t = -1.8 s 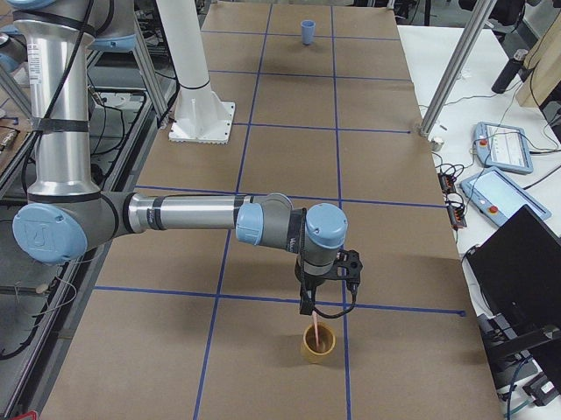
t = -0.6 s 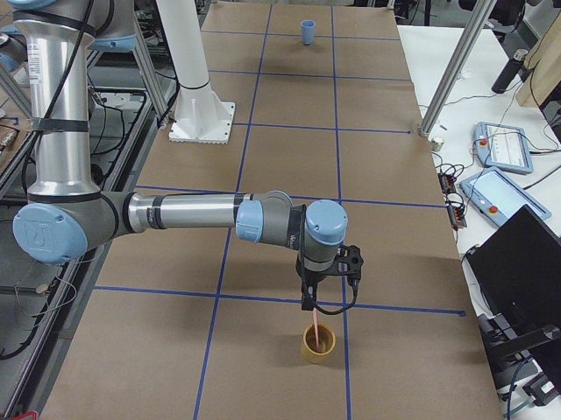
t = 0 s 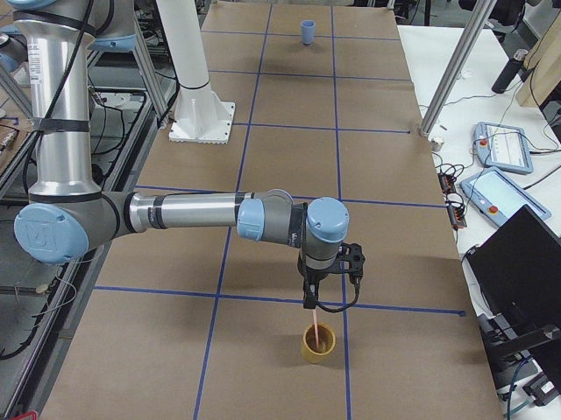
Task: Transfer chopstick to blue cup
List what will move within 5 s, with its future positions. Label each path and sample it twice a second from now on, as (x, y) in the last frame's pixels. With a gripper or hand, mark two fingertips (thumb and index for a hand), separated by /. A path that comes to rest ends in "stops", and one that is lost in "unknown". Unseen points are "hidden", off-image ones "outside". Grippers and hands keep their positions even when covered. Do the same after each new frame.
blue cup: (308, 32) (308, 32) (308, 32) (308, 32) (313, 31) (322, 30) (331, 28) (338, 43) (342, 69) (334, 95) (329, 110)
robot's left gripper: outside outside/(318, 1) (314, 10)/(312, 17) (309, 19)/(307, 26) (307, 25)/(305, 31) (308, 30)/(308, 31) (324, 26)/(324, 26) (339, 37)/(339, 38) (340, 76)/(340, 77) (330, 98)/(330, 98) (326, 108)/(326, 108)

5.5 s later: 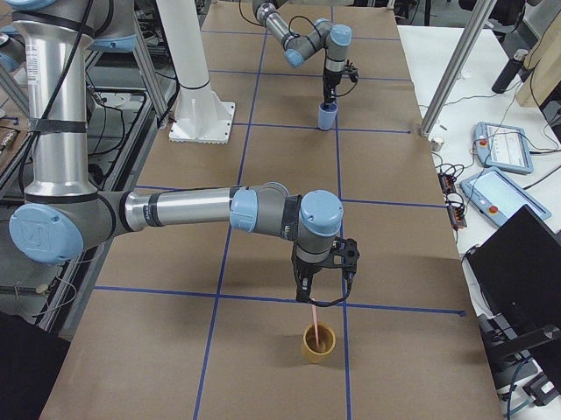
robot's left gripper: (324, 111)/(325, 112) (324, 109)/(326, 114) (330, 91)/(334, 100) (332, 71)/(337, 79) (338, 53)/(342, 61) (340, 48)/(345, 55) (340, 46)/(345, 54) (340, 45)/(345, 52) stops
robot's right gripper: (304, 264)/(301, 296) (304, 265)/(301, 297) (304, 265)/(299, 297) (309, 266)/(296, 295) (328, 270)/(303, 292) (357, 289)/(326, 303) (352, 304)/(319, 314) (338, 309)/(306, 319) (335, 307)/(303, 316) (333, 306)/(301, 316) (333, 302)/(301, 312)

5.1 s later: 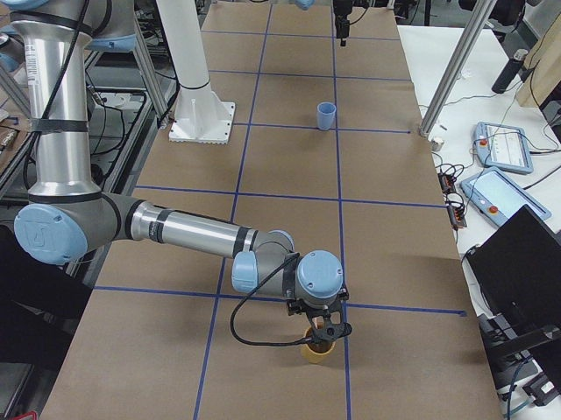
pink chopstick: (316, 327) (316, 327) (316, 327) (321, 326) (325, 329) (330, 331) (334, 333) (358, 291) (380, 211) (371, 138) (352, 99)
yellow cup: (318, 343) (318, 343) (319, 343) (324, 343) (326, 345) stops
robot's left gripper: (337, 43)/(341, 50) (337, 43)/(341, 50) (337, 43)/(341, 50) (337, 43)/(341, 50) (337, 43)/(341, 50) (336, 43)/(340, 50) (336, 43)/(340, 50) (335, 43)/(339, 50) (337, 38)/(341, 45) (344, 23)/(347, 29) (343, 21)/(346, 26)
robot's right gripper: (333, 303)/(301, 312) (331, 305)/(303, 313) (323, 308)/(311, 311) (318, 308)/(315, 309) (318, 302)/(315, 302) (320, 307)/(317, 308) (336, 300)/(332, 300) (355, 255)/(351, 255) (377, 177)/(373, 178) (362, 111)/(360, 113) (331, 74)/(330, 76)

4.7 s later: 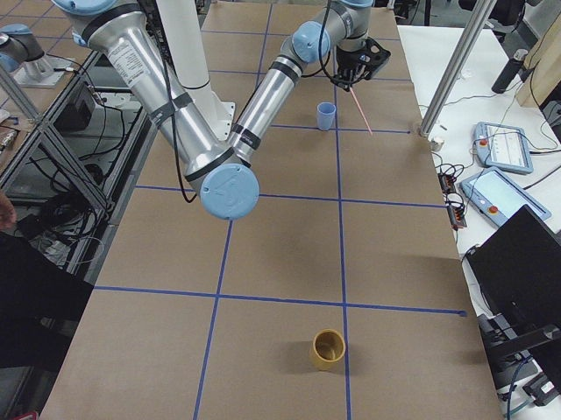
pink chopstick: (360, 109) (346, 91) (334, 79) (328, 79) (324, 88) (321, 96) (319, 101) stops
hand on the left: outside outside outside (39, 368)/(50, 379) (44, 347)/(57, 353) (43, 356)/(51, 361) (37, 389)/(35, 395) (33, 412)/(24, 418) (32, 414)/(23, 418) (32, 413)/(25, 418) (36, 409)/(29, 418)
hand on the right: (15, 219)/(9, 228) outside outside (66, 268)/(65, 276) (50, 267)/(55, 282) outside outside outside outside outside outside
robot's left gripper: (344, 21)/(347, 27) (343, 21)/(346, 27) (342, 22)/(345, 28) (343, 23)/(345, 29) (343, 22)/(345, 28) (343, 22)/(345, 28) (343, 21)/(346, 28) (344, 20)/(346, 26) (347, 14)/(348, 21) (345, 8)/(344, 14) outside/(334, 2)
robot's right gripper: (349, 91)/(347, 92) (325, 68)/(324, 70) (323, 62)/(322, 64) (316, 68)/(315, 70) (313, 75)/(312, 77) (311, 85)/(310, 87) (312, 90)/(311, 92) (318, 78)/(311, 92) (336, 94)/(330, 115) (347, 171)/(346, 196) (344, 240)/(347, 269)

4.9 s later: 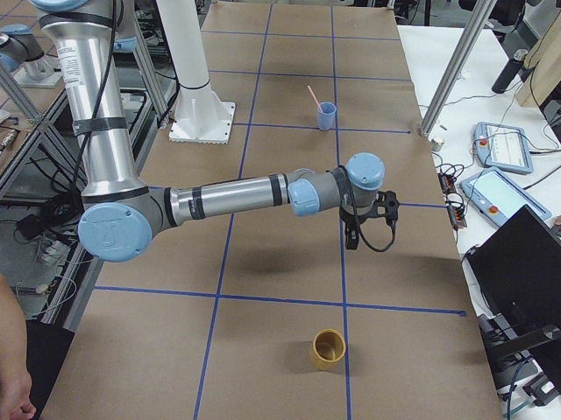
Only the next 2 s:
hand on the left: (35, 409)/(28, 417) (38, 410)/(31, 418) (40, 406)/(32, 415) (43, 399)/(34, 411) (45, 392)/(35, 406)
robot's left gripper: outside/(338, 4) outside/(324, 3) stops
robot's right gripper: (347, 226)/(349, 254) (330, 264)/(333, 296) (318, 278)/(319, 311) (317, 280)/(318, 313) (319, 270)/(317, 302)

